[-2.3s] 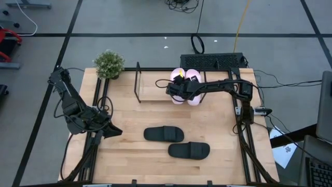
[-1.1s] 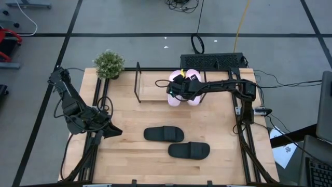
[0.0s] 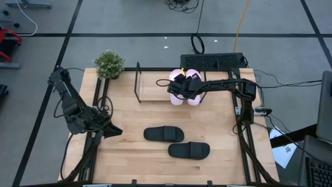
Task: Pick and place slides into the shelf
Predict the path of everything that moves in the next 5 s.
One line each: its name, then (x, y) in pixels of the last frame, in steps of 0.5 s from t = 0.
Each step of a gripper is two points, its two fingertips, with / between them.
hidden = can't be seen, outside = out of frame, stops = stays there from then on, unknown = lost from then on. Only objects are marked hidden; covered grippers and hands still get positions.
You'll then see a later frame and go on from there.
robot's left gripper: (123, 132)/(122, 134) (123, 132)/(122, 134) (123, 132)/(122, 133) (123, 131)/(122, 133) (123, 131)/(122, 133) (123, 131)/(122, 133) (123, 131)/(123, 133) (127, 144)/(127, 146) (142, 141)/(142, 143) (155, 131)/(155, 134) (161, 129)/(161, 132)
robot's right gripper: (182, 81)/(187, 78) (183, 81)/(188, 78) (185, 81)/(188, 78) (184, 81)/(188, 78) (183, 83)/(187, 80) (182, 82)/(186, 79) (176, 86)/(180, 83) (163, 117)/(165, 112) (160, 132)/(162, 125) (166, 132)/(168, 124) (166, 132)/(168, 124)

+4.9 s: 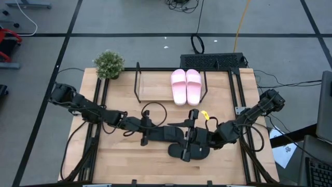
robot's left gripper: (160, 129)/(160, 132) (157, 130)/(157, 132) (149, 128)/(149, 131) (153, 128)/(153, 131) (159, 125)/(159, 127) (159, 132)/(158, 135) (163, 135)/(162, 138) (163, 132)/(161, 138) (164, 131)/(162, 137) (166, 133)/(164, 138) (167, 135)/(165, 138)
robot's right gripper: (166, 132)/(168, 124) (168, 129)/(171, 122) (174, 137)/(177, 131) (172, 132)/(175, 126) (170, 128)/(174, 122) (171, 127)/(174, 121) (171, 123)/(175, 117) (170, 122)/(174, 117) (171, 122)/(174, 116) (170, 119)/(174, 114) (170, 119)/(174, 113)

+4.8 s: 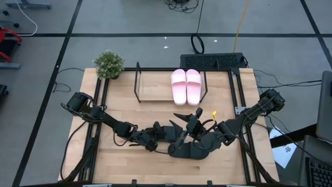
black slide sandal: (164, 134) (164, 132) (162, 118) (159, 95) (158, 84) (159, 75) (156, 75) (155, 74) (152, 77) (149, 82) (149, 83)
robot's left gripper: (167, 134)/(165, 139) (169, 134)/(168, 135) (163, 118)/(163, 118) (159, 87)/(159, 87) (159, 75)/(159, 75) (161, 69)/(161, 69) (158, 66)/(158, 66) (159, 66)/(159, 66) (157, 70)/(157, 70) (151, 74)/(151, 74) (151, 75)/(151, 75)
robot's right gripper: (170, 119)/(174, 114) (170, 119)/(174, 113) (172, 112)/(177, 107) (176, 98)/(181, 93) (186, 77)/(193, 73) (189, 69)/(196, 65) (209, 57)/(216, 54) (207, 61)/(214, 58) stops

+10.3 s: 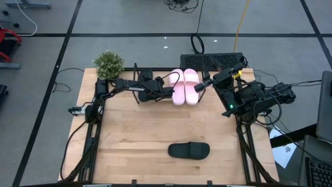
robot's left gripper: (147, 79)/(147, 79) (147, 79)/(149, 81) (147, 79)/(150, 82) (146, 78)/(151, 83) (148, 77)/(153, 83) (156, 82)/(161, 89) (163, 108)/(167, 117) (183, 133)/(188, 142) (186, 145)/(193, 149) (190, 145)/(197, 146) (192, 149)/(199, 149)
robot's right gripper: (203, 60)/(210, 56) (203, 60)/(210, 56) (203, 60)/(210, 56) (203, 60)/(211, 56) (203, 60)/(211, 56) (205, 59)/(212, 55) (217, 49)/(225, 46) (221, 46)/(229, 43) (224, 41)/(232, 38) (226, 39)/(234, 35) (229, 37)/(237, 34)

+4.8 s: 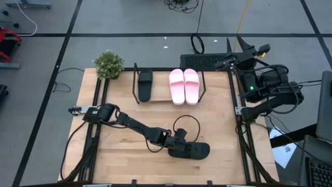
black slide sandal: (189, 151) (191, 150) (195, 149) (195, 149) (195, 149) (196, 148) (195, 134) (173, 101) (164, 84) (163, 73) (159, 74)
robot's left gripper: (190, 148)/(198, 149) (195, 147)/(198, 147) (196, 146)/(196, 146) (194, 145)/(196, 146) (196, 147)/(199, 148) (200, 154)/(201, 154) (203, 139)/(203, 139) (175, 99)/(175, 99) (168, 78)/(168, 78) (165, 63)/(165, 63) (160, 67)/(160, 67)
robot's right gripper: (228, 37)/(236, 34) (229, 37)/(237, 34) (229, 37)/(237, 34) (229, 37)/(237, 34) (229, 37)/(237, 34) (228, 38)/(236, 34) (228, 38)/(236, 34) (229, 36)/(237, 33) (213, 54)/(220, 50) (216, 54)/(223, 51) (230, 48)/(237, 44)

